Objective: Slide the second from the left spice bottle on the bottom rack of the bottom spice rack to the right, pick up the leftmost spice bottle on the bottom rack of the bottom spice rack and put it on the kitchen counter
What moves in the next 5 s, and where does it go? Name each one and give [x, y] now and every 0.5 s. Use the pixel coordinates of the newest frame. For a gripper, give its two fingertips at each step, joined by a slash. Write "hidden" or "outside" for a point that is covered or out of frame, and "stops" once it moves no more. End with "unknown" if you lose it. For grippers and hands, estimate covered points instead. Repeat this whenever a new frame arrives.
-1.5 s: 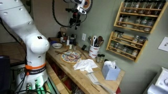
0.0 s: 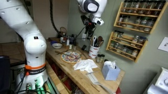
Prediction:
gripper: [88, 39]/[86, 34] [94, 46]/[95, 39] [95, 46]/[96, 40] [101, 45]/[103, 38] [107, 48]/[110, 41] [110, 49]/[113, 42] [110, 48]/[112, 41] [110, 48]/[112, 41] [110, 48]/[113, 41] stops

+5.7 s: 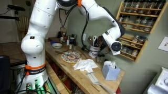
gripper: [110, 48]/[113, 41] [109, 49]/[112, 43] [110, 50]/[113, 43] [111, 51]/[113, 43] [112, 50]/[114, 43] [112, 47]/[113, 44] [112, 44]/[112, 44] [111, 44]/[111, 44] [112, 44]/[112, 44] [113, 45]/[113, 45] [115, 46]/[115, 46]

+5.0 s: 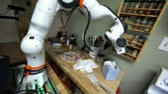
gripper: [115, 46]/[115, 46] [117, 46]/[117, 46] [117, 46]/[117, 46] [116, 45]/[116, 45] [113, 44]/[113, 44] [111, 43]/[110, 41] [117, 44]/[112, 39] [118, 44]/[112, 39] [117, 46]/[110, 41] [116, 46]/[109, 42] [117, 45]/[110, 42]

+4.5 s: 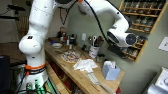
gripper: [116, 46]/[109, 42] [117, 45]/[110, 42] [117, 45]/[111, 42] [118, 45]/[112, 43] [117, 44]/[112, 42] [117, 44]/[111, 42] [115, 43]/[111, 42] [114, 43]/[111, 42] [115, 43]/[112, 42] [116, 44]/[113, 43] [116, 46]/[113, 45]

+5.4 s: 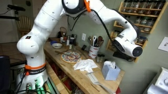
green-lidded spice bottle: [112, 45] [112, 45] [112, 44] [112, 43] [113, 43] [113, 41] [112, 40] [110, 39] [107, 38] [100, 40] [96, 47]
gripper: [117, 45]/[113, 44] [119, 44]/[112, 43] [118, 46]/[112, 45] [117, 46]/[111, 46] [116, 46]/[113, 46] [117, 46]/[113, 46] [118, 45]/[114, 44] [117, 43]/[113, 42] [113, 44]/[108, 43] [106, 46]/[102, 44] [102, 50]/[99, 48]

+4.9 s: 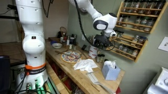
green-lidded spice bottle: [96, 46] [98, 51] [98, 55] [98, 59] [98, 61] stops
gripper: [102, 49]/[99, 47] [101, 51]/[98, 49] [101, 53]/[97, 51] [101, 57]/[98, 56] [100, 59]/[98, 58] [101, 60]/[98, 59] [103, 59]/[98, 56] [108, 53]/[103, 50] [112, 52]/[110, 51] [116, 51]/[116, 51] [118, 52]/[118, 52]

